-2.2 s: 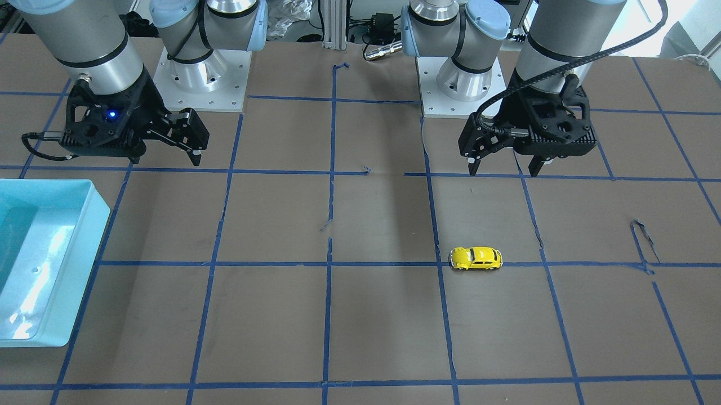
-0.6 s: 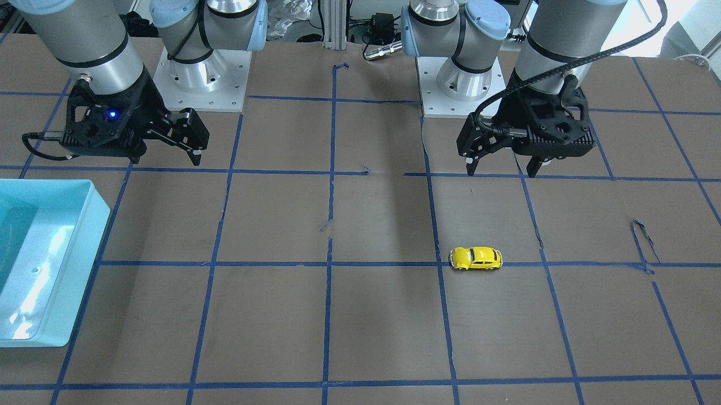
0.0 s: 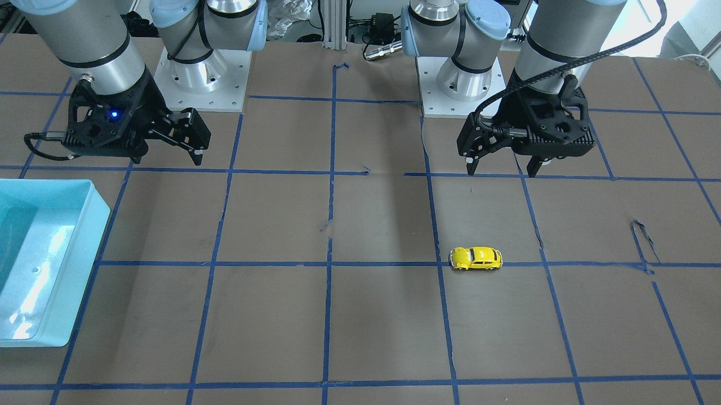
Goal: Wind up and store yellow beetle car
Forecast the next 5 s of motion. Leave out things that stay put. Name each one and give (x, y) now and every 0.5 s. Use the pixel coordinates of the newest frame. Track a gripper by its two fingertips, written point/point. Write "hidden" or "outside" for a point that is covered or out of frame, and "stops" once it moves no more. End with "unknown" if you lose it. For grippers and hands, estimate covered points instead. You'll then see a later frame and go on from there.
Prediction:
robot's left gripper: (526, 173)/(471, 172) (527, 173)/(472, 172) (527, 173)/(472, 172) (527, 174)/(472, 172) (527, 174)/(472, 172) (527, 174)/(472, 172) (527, 174)/(472, 172) (524, 177)/(470, 174) (513, 205)/(464, 188) (506, 260)/(472, 226) (504, 272)/(488, 234)

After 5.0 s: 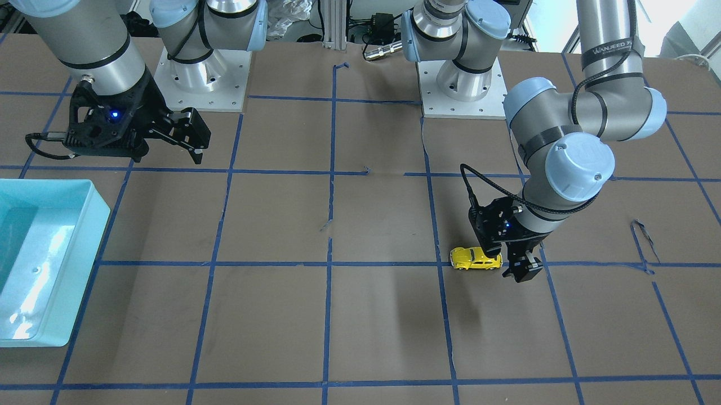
yellow beetle toy car: (475, 259) (475, 259) (475, 259) (475, 259) (475, 259) (475, 259) (475, 259) (476, 259) (483, 260) (493, 261) (508, 260)
robot's left gripper: (506, 273)/(488, 235) (491, 269)/(485, 233) (488, 270)/(483, 238) (488, 277)/(481, 247) (483, 275)/(477, 246) (487, 276)/(480, 246) (483, 274)/(477, 244) (480, 269)/(477, 249) (483, 269)/(480, 251) (499, 269)/(494, 252) (520, 268)/(514, 251)

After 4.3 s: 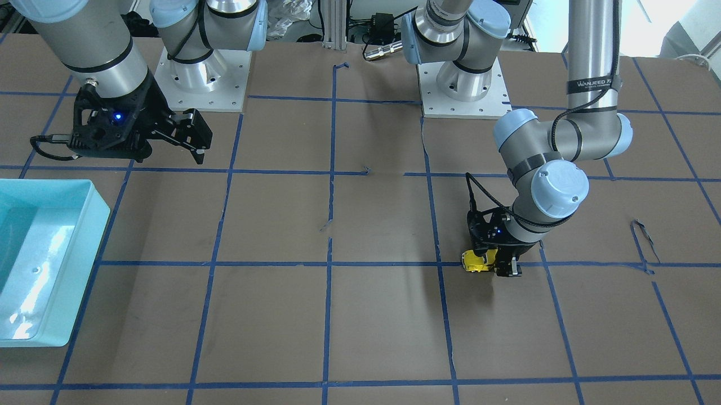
yellow beetle toy car: (487, 261) (501, 261) (516, 260) (524, 260) (511, 260) (498, 260) (398, 264) (267, 270) (116, 277) (119, 277) (122, 278)
robot's left gripper: (491, 269)/(487, 251) (511, 269)/(506, 251) (527, 267)/(522, 250) (532, 267)/(527, 250) (537, 266)/(532, 249) (542, 272)/(532, 243) (546, 274)/(533, 240) (539, 283)/(517, 248) (523, 263)/(484, 233) (530, 224)/(477, 215) (541, 183)/(488, 185)
robot's right gripper: (200, 159)/(146, 158) (200, 159)/(146, 158) (200, 159)/(146, 158) (200, 159)/(146, 158) (200, 159)/(146, 158) (200, 159)/(146, 158) (200, 159)/(146, 158) (200, 159)/(146, 159) (195, 164)/(140, 168) (183, 180)/(128, 203) (150, 203)/(113, 243)

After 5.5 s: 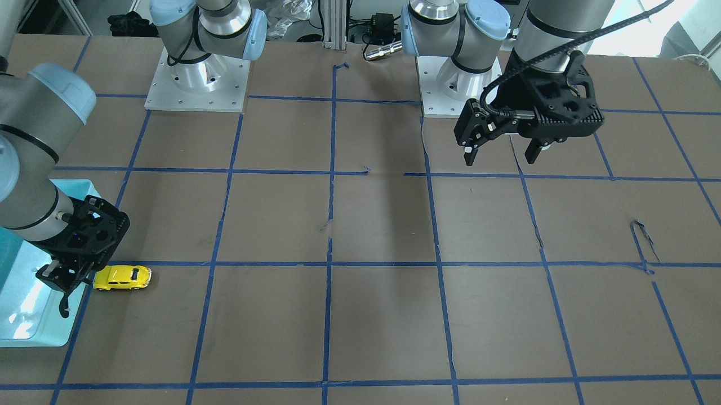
yellow beetle toy car: (122, 278) (122, 278) (122, 278) (122, 278) (122, 277) (112, 274) (97, 269) (44, 252) (9, 243) (26, 254) (35, 261)
robot's left gripper: (526, 160)/(470, 163) (525, 156)/(469, 158) (539, 158)/(483, 161) stops
robot's right gripper: (117, 235)/(91, 279) (128, 251)/(107, 293) (137, 250)/(121, 290) (141, 251)/(126, 289) (137, 260)/(129, 281) (139, 267)/(130, 289) (112, 256)/(102, 280) (17, 232)/(4, 257) (14, 234)/(3, 257) (33, 243)/(24, 264) (33, 240)/(21, 268)

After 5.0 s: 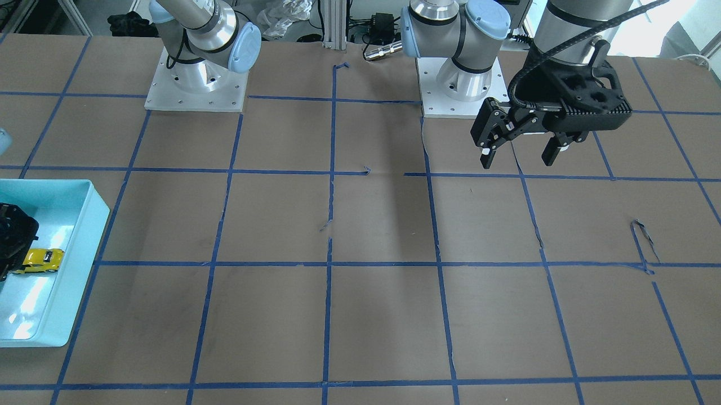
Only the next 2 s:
robot's right gripper: (34, 241)/(23, 267) (9, 208)/outside (58, 155)/(1, 177) (137, 154)/(82, 149) (178, 156)/(125, 147)

